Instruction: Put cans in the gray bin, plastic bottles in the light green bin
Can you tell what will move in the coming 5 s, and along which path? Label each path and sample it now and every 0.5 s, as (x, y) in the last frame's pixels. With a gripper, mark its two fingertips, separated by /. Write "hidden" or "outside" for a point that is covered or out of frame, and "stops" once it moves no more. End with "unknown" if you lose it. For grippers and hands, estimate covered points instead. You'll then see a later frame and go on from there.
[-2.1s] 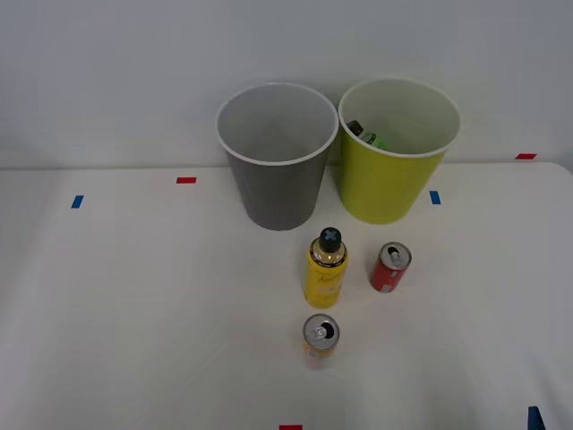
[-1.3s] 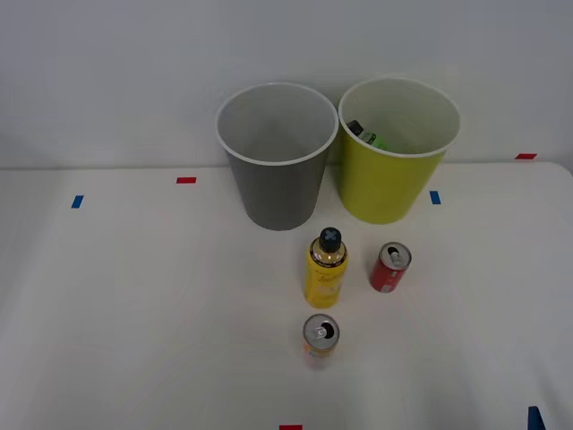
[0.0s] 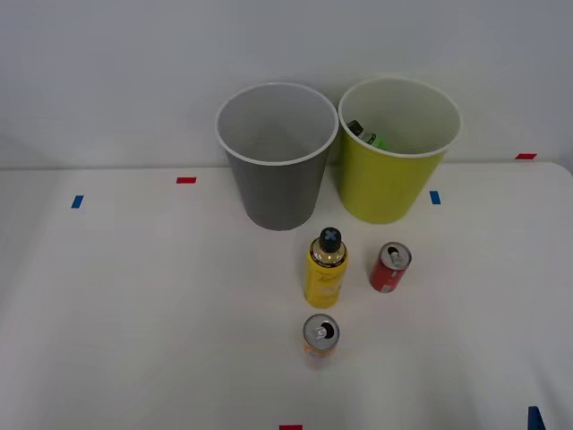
robot's right gripper: (539, 416)/outside (539, 416)/outside (534, 415)/outside (494, 414)/(566, 405) (436, 362)/(497, 345) (401, 316)/(455, 299) (384, 281)/(436, 265) (369, 265)/(419, 250) (364, 259)/(413, 244) (359, 258)/(408, 243) (370, 251)/(396, 243)

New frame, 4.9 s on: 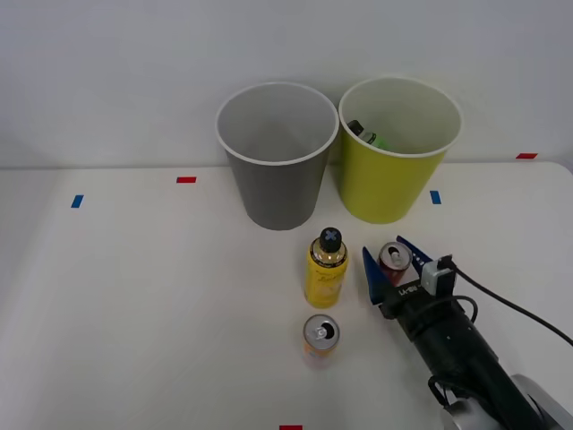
red soda can: (390, 267) (390, 263) (405, 261) (419, 230) (399, 173) (360, 115) (320, 79) (298, 67) (285, 68) (282, 96) (285, 140)
robot's right gripper: (367, 252)/(398, 242) (383, 247)/(385, 246) (396, 244)/(398, 244) (414, 214)/(416, 213) (396, 157)/(398, 157) (365, 93)/(367, 92) (313, 47)/(315, 47) (285, 42)/(287, 42) (274, 45)/(277, 44) (264, 48)/(281, 46) (243, 54)/(305, 46)

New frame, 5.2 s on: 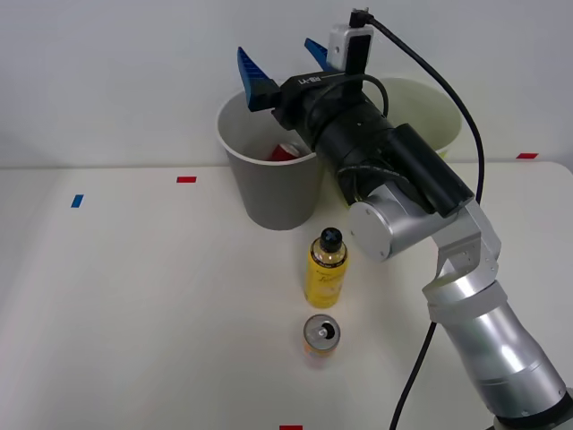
robot's right gripper: (245, 54)/(306, 46) (248, 50)/(309, 44) (247, 44)/(309, 38) (262, 21)/(325, 20) (330, 79)/(387, 75) (398, 174)/(453, 171) (431, 257)/(491, 251) (462, 300)/(522, 305) (487, 333)/(534, 341) (483, 373)/(527, 374) (479, 379)/(533, 366)

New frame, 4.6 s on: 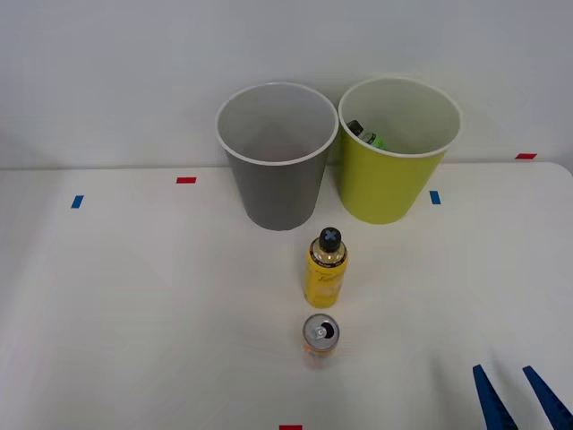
robot's right gripper: (481, 374)/(526, 374) (481, 380)/(534, 366) (481, 381)/(533, 365) (479, 376)/(530, 362) (477, 378)/(528, 362) (476, 380)/(527, 364) (472, 384)/(525, 365) stops

